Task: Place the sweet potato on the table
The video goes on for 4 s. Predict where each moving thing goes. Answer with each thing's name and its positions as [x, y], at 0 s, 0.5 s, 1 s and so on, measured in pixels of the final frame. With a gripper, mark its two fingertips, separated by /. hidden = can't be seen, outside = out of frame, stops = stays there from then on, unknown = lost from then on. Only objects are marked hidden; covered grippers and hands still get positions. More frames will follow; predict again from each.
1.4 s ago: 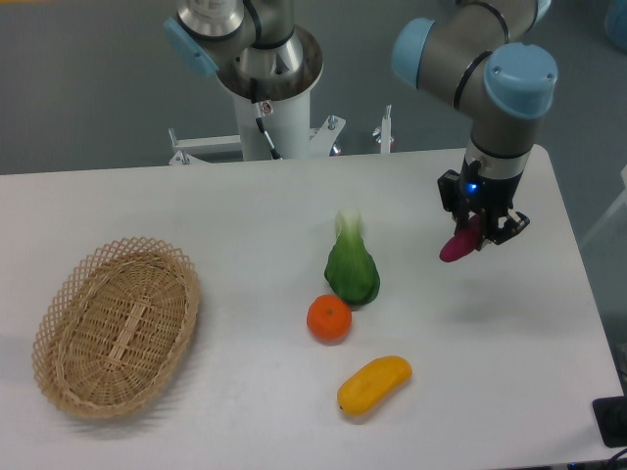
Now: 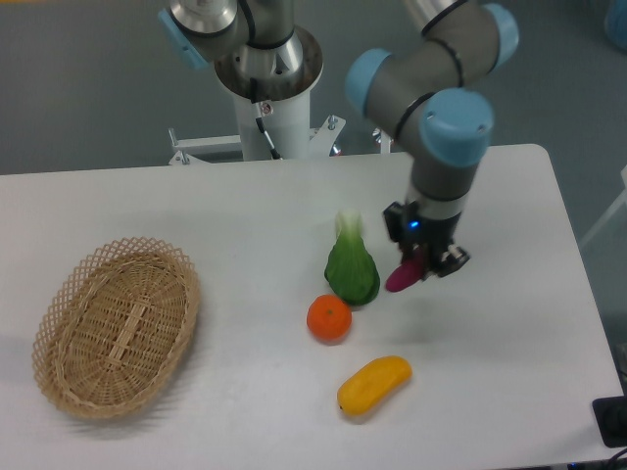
purple sweet potato: [411, 271] [334, 266] [282, 254] [267, 254] [262, 256] stops
gripper: [416, 268]/[415, 268] [337, 271]/[336, 270] [282, 250]/[278, 244] [282, 264]/[260, 234] [299, 273]/[269, 235] [383, 271]/[343, 237] [456, 255]/[410, 223] [489, 258]/[442, 225] [487, 260]/[441, 228]

